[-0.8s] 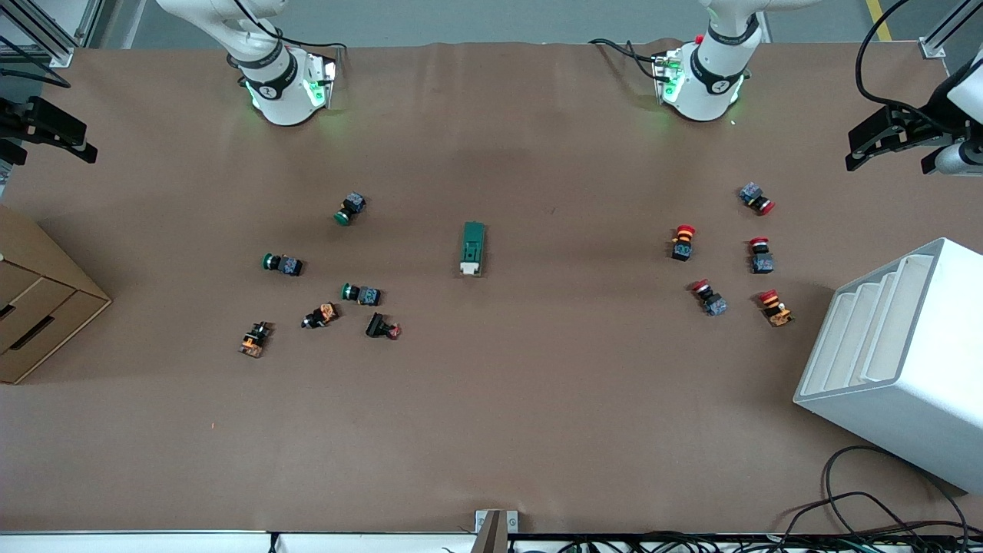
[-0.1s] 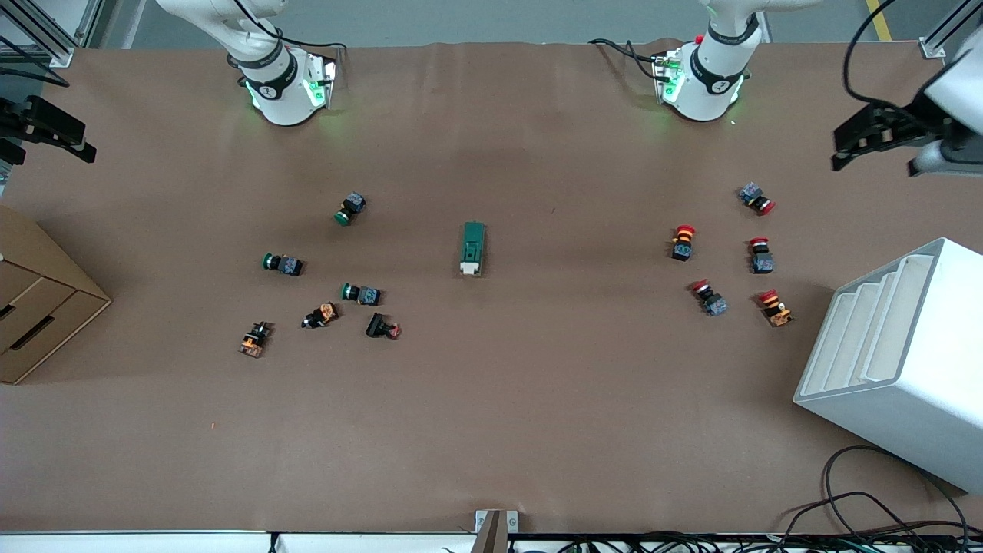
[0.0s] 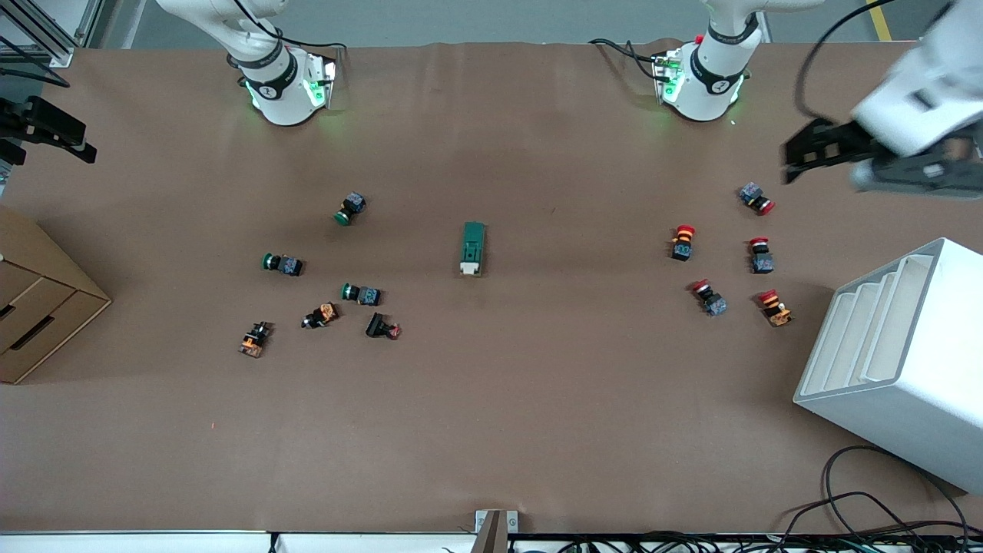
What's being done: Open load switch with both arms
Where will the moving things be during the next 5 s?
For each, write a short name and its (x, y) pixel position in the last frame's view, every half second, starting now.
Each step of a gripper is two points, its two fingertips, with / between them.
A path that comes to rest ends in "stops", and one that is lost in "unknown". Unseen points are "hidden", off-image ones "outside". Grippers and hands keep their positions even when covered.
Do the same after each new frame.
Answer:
robot's left gripper: (797, 176)/(866, 182) (602, 213)/(661, 218) (495, 204)/(545, 202) (454, 205)/(496, 200) (449, 219)/(486, 217) (458, 219)/(493, 221) stops
robot's right gripper: (24, 158)/(91, 157) (77, 217)/(136, 216) (101, 229)/(159, 238) (224, 223)/(269, 252) (335, 246)/(364, 284) (406, 259)/(418, 301) (454, 247)/(463, 286) (458, 233)/(467, 271) (454, 222)/(464, 261) (459, 210)/(468, 248) (457, 200)/(468, 237)

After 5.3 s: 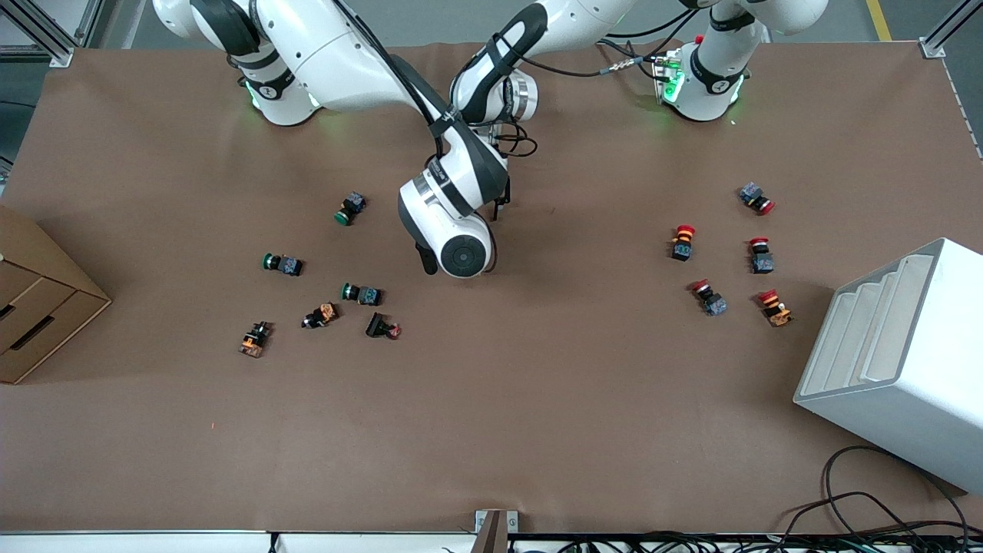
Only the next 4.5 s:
robot's left gripper: (458, 216)/(494, 220) (458, 216)/(494, 220) (454, 214)/(490, 218) (451, 205)/(489, 205) (452, 207)/(494, 200) (534, 230)/(585, 213) (710, 245)/(775, 230) (824, 200)/(892, 196) (831, 167)/(899, 167) (829, 166)/(897, 167)
robot's right gripper: (458, 197)/(469, 234) (458, 197)/(469, 234) (463, 208)/(476, 247) (399, 258)/(426, 293) (248, 291)/(296, 310) (89, 291)/(148, 288) (62, 281)/(123, 277) (54, 262)/(117, 258) (27, 242)/(92, 240) (24, 203)/(90, 203)

